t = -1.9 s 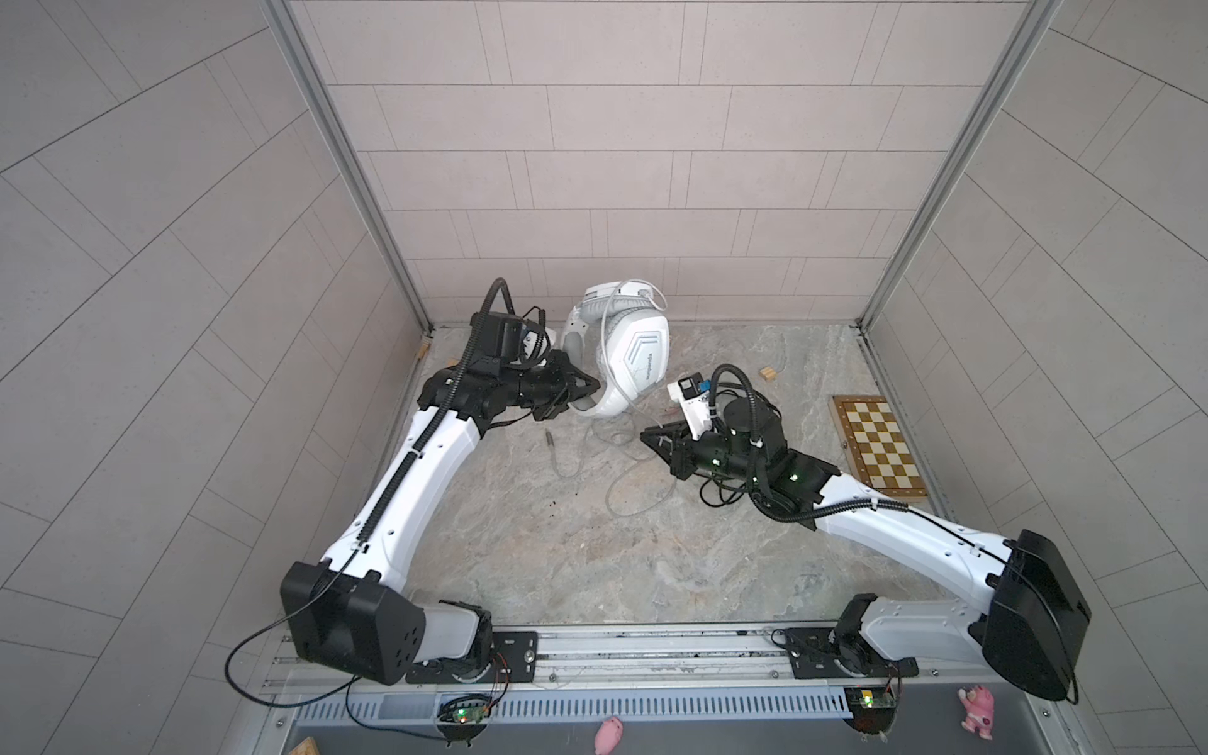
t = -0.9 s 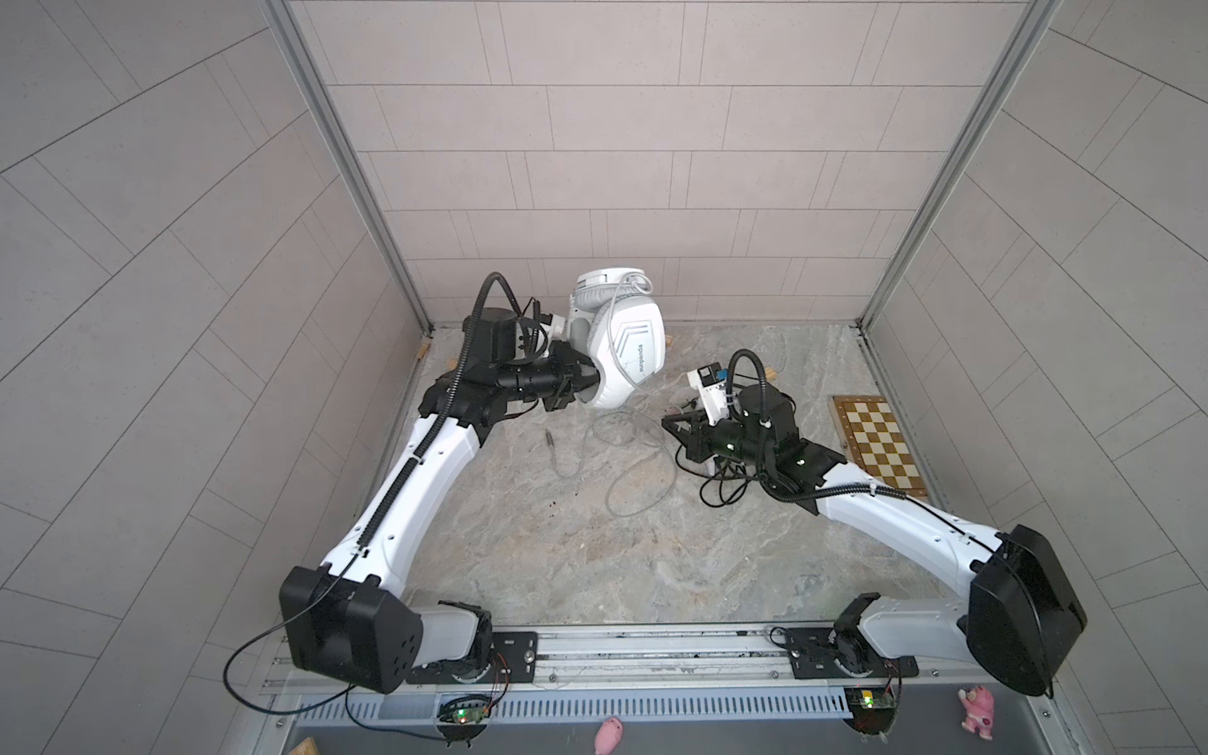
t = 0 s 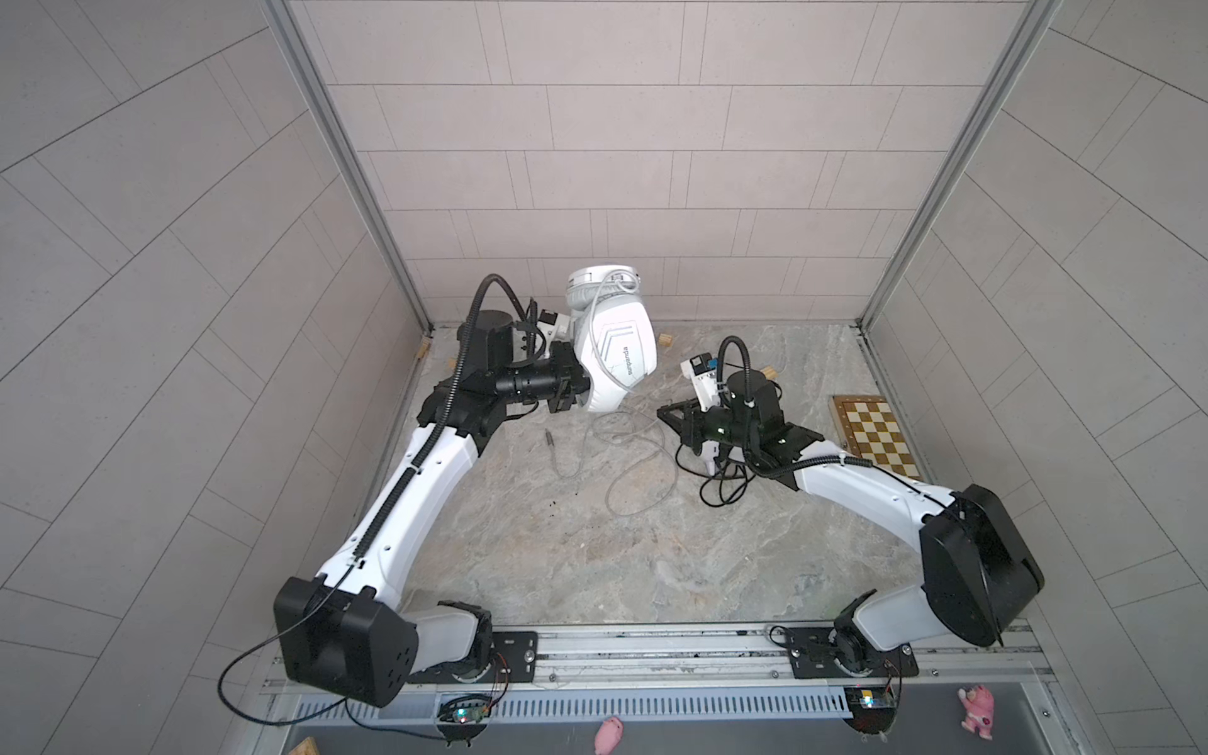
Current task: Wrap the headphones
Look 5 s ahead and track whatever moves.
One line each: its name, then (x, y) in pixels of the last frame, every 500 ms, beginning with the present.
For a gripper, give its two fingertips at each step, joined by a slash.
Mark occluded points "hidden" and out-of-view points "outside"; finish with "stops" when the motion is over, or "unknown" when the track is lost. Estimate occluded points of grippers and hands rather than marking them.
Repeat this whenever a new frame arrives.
white headphones with cable: (610, 338) (638, 402) (632, 422) (626, 442) (615, 454) (594, 442) (583, 439) (570, 428) stops
left gripper: (591, 381)/(585, 389) (615, 430)/(602, 438) (601, 440)/(589, 443) (587, 451)/(577, 449) (571, 456)/(562, 451) (557, 451)/(545, 448) (547, 451)/(533, 449) (532, 447)/(516, 446) stops
right gripper: (657, 410)/(659, 415) (672, 372)/(674, 379) (669, 383)/(671, 389) (667, 393)/(668, 400) (663, 403)/(665, 409) (672, 410)/(673, 415) (689, 438)/(692, 444) (681, 469)/(686, 475) stops

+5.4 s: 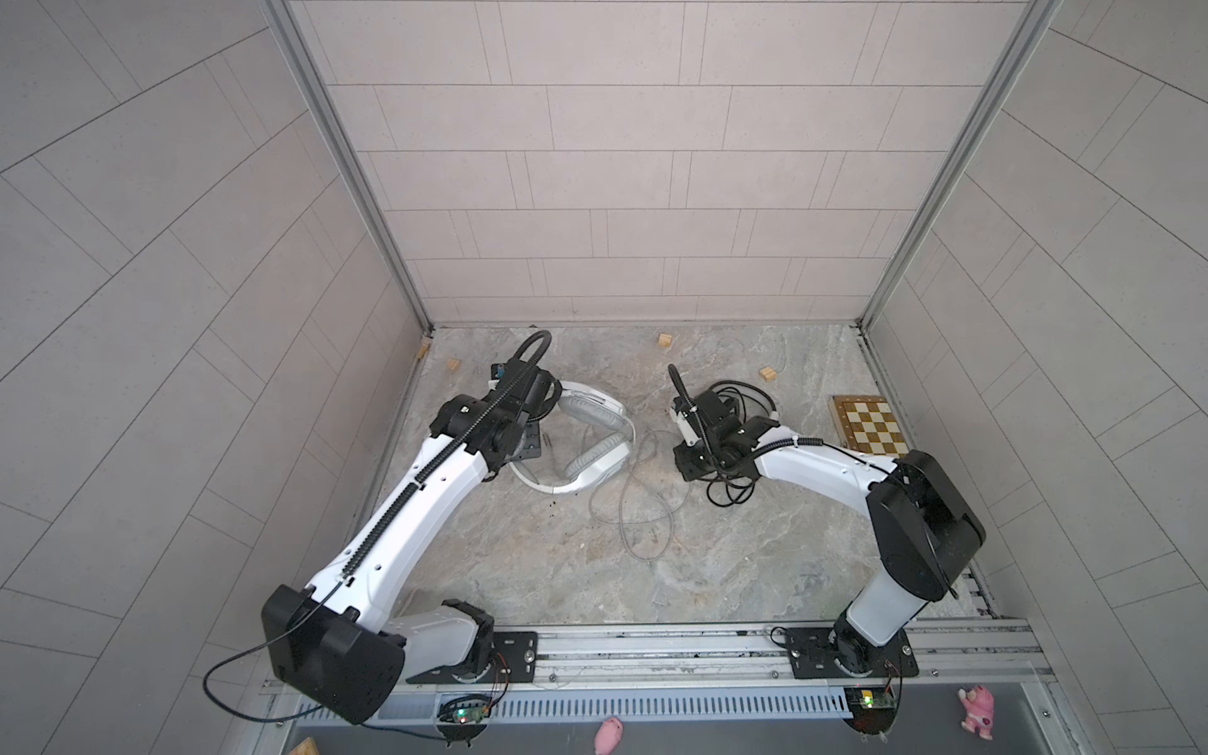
white headphones with cable: (574, 438) (576, 440) (576, 440) (580, 442) (589, 447) (629, 469) (665, 506) (671, 515) (660, 473) (648, 431) (623, 398)
left gripper: (532, 457)/(515, 457) (534, 457)/(517, 457) (536, 459)/(519, 459) (538, 459)/(521, 459) (546, 463)/(529, 463) (581, 479)/(564, 479) (619, 506)/(604, 502) (632, 515)/(617, 512) (621, 483)/(609, 486) (610, 452)/(600, 460) (588, 429)/(577, 441)
right gripper: (678, 470)/(683, 478) (674, 472)/(681, 479) (676, 469)/(682, 475) (674, 464)/(679, 471) (684, 445)/(690, 451) (698, 394)/(704, 399) (706, 365)/(712, 371) (714, 356)/(719, 362) (715, 371)/(719, 377) (717, 386)/(719, 391) (737, 400)/(738, 405)

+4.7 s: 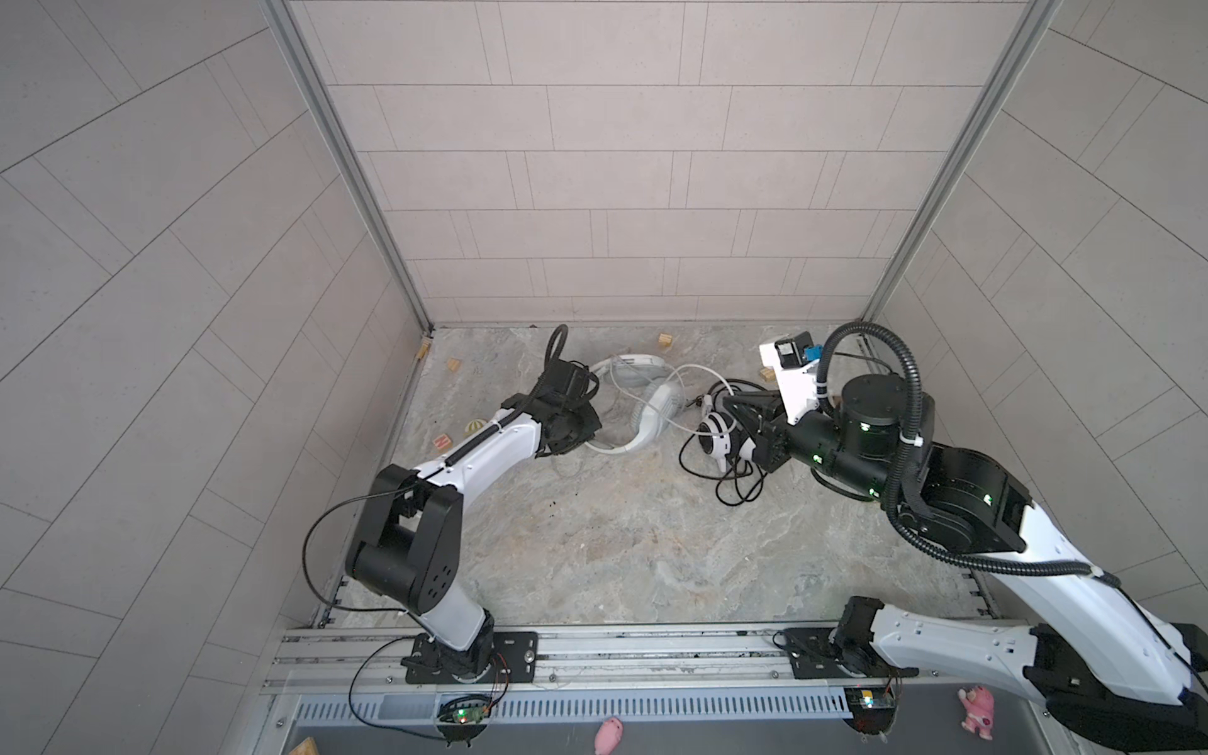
white headphones with cable: (629, 402) (619, 394) (625, 423) (627, 432) (629, 436) (628, 432) (624, 432) (623, 430) (617, 427) (623, 428) (628, 447)
left gripper: (593, 432)/(581, 442) (585, 427)/(574, 440) (585, 455)/(574, 466) (587, 460)/(575, 471) (587, 460)/(575, 471) (583, 455)/(572, 464) (579, 453)/(567, 462) (578, 451)/(564, 461) (576, 447)/(564, 457) (583, 445)/(572, 457) (582, 467)/(569, 477)
right gripper: (729, 396)/(730, 402) (742, 402)/(744, 408) (730, 351)/(732, 357) (735, 327)/(737, 334) (726, 339)/(729, 349) (698, 403)/(704, 418) (694, 440)/(701, 451) (681, 444)/(685, 451) (668, 447)/(670, 453) (659, 444)/(661, 449) (654, 412)/(656, 418)

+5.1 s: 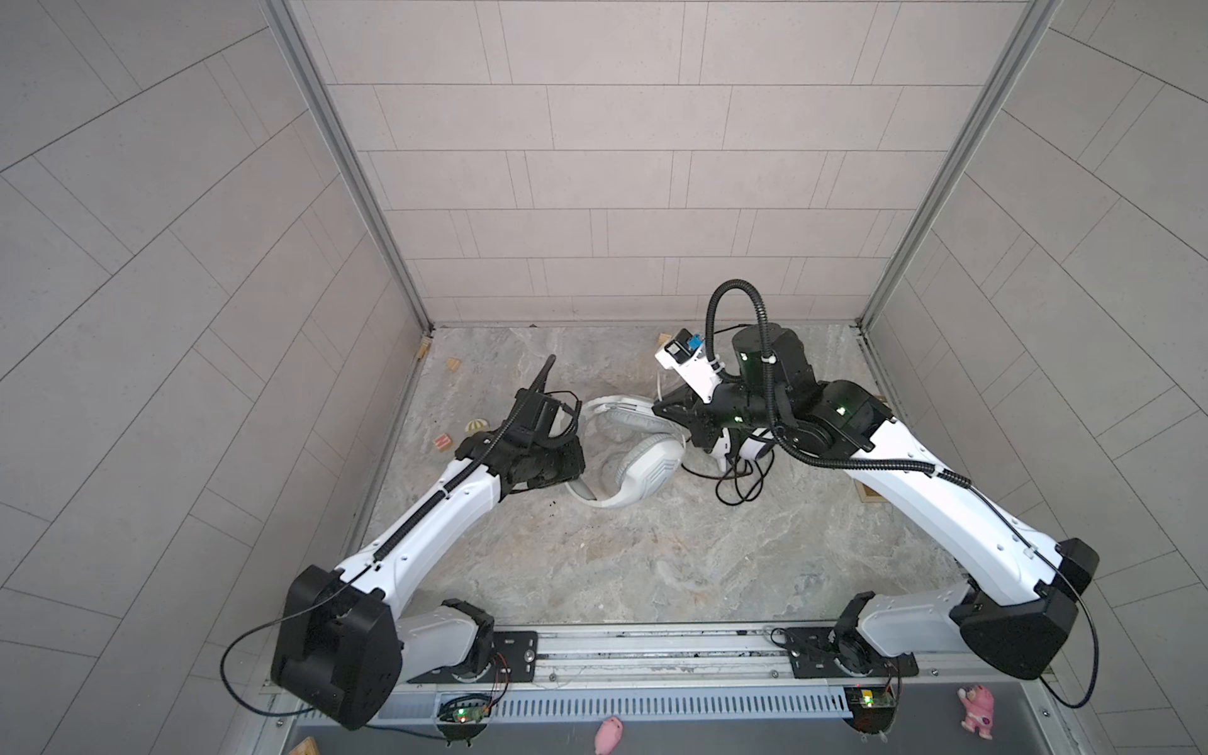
white headphones with cable: (629, 451) (629, 422) (630, 370) (607, 333) (596, 311) (582, 305) (585, 315) (615, 347) (627, 368) stops
left gripper: (581, 472)/(568, 481) (595, 439)/(582, 448) (590, 392)/(577, 401) (568, 361)/(555, 371) (558, 342)/(543, 352) (547, 339)/(532, 347) (547, 348)/(533, 355) (570, 369)/(555, 375) (579, 381)/(564, 385) stops
right gripper: (653, 406)/(655, 411) (638, 460)/(640, 465) (653, 505)/(655, 511) (675, 508)/(677, 514) (706, 501)/(708, 506) (750, 487)/(752, 492) (761, 475)/(763, 480) (744, 456)/(747, 470) (702, 427)/(710, 441) (649, 416)/(651, 431) (650, 404)/(651, 416)

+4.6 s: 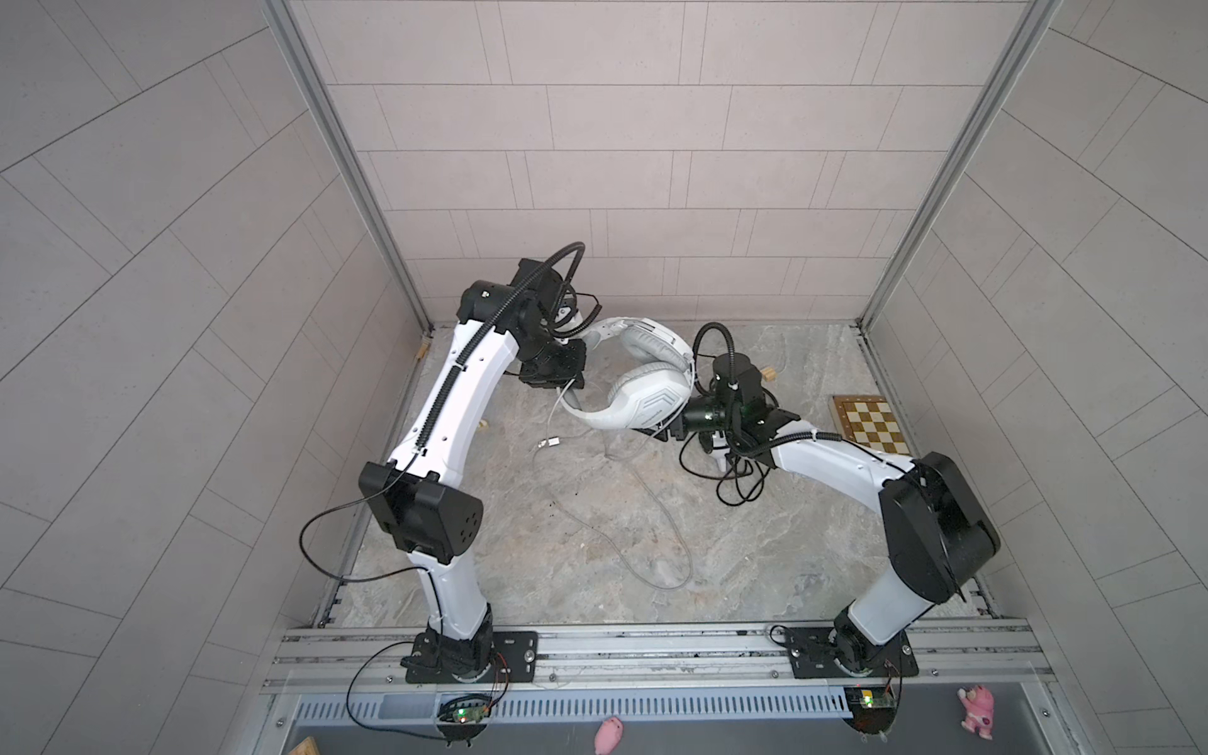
white headphones with cable: (629, 374) (623, 366) (617, 359) (611, 353) (607, 360) (604, 374) stops
left gripper: (581, 385)/(564, 389) (577, 379)/(560, 384) (572, 374)/(555, 379) (567, 369)/(550, 376) (561, 376)/(544, 383) (556, 389)/(539, 395) stops
right gripper: (638, 415)/(638, 430) (653, 402)/(654, 413) (669, 388)/(670, 395) (678, 378)/(680, 384) (694, 359)/(695, 364) (712, 344)/(714, 350) (665, 453)/(672, 461) (629, 479)/(638, 486) (618, 481)/(624, 487) (633, 464)/(636, 470) (702, 420)/(705, 426)

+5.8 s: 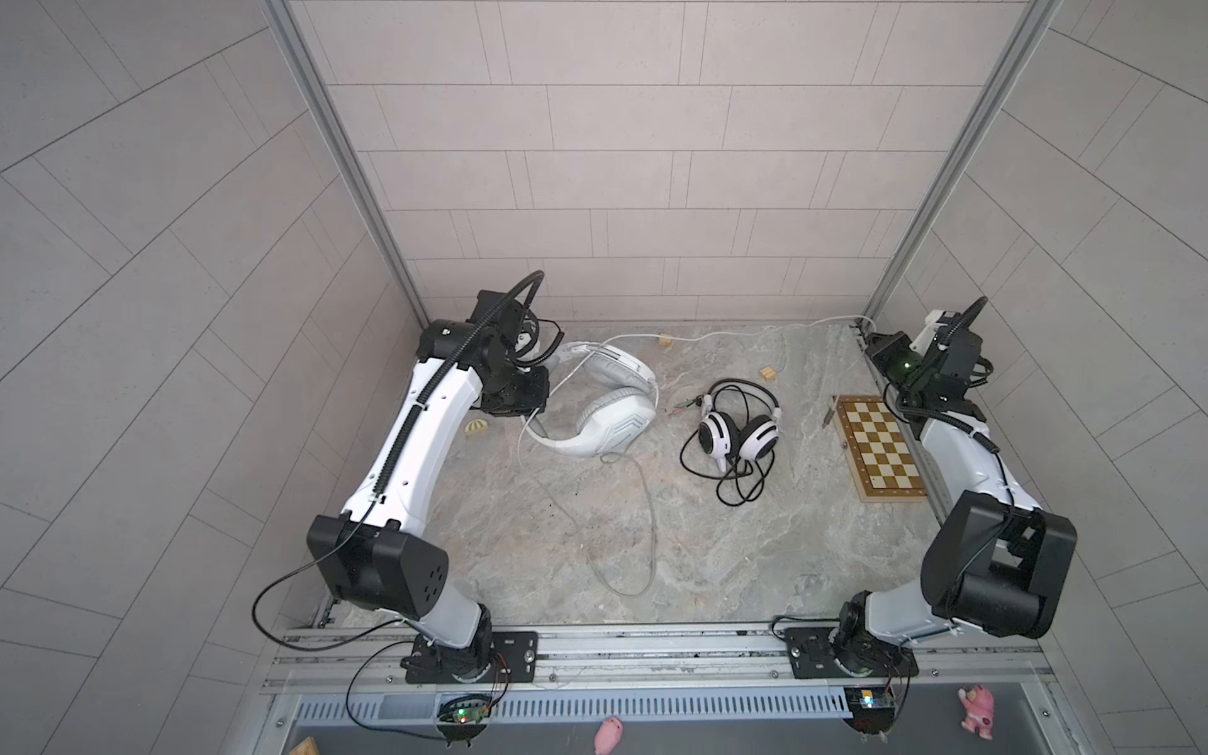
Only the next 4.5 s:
white headphones with cable: (593, 398) (585, 389) (585, 389) (597, 398) (600, 402) (609, 413) (627, 435) (627, 442) (629, 456) (623, 464)
left gripper: (544, 410)/(527, 415) (538, 404)/(521, 411) (538, 404)/(521, 411) (549, 413)/(532, 419) (552, 416)/(535, 421) (560, 423)/(543, 428) (576, 438)/(559, 442) (577, 443)/(560, 448) (579, 454)/(562, 458) (568, 462)/(551, 464)
right gripper: (863, 330)/(864, 338) (868, 379)/(872, 387) (800, 345)/(804, 361) (674, 396)/(681, 406) (660, 379)/(664, 389) (645, 347)/(646, 355) (627, 297)/(629, 302) (661, 273)/(663, 278) (721, 255)/(723, 261) (755, 270)/(757, 276)

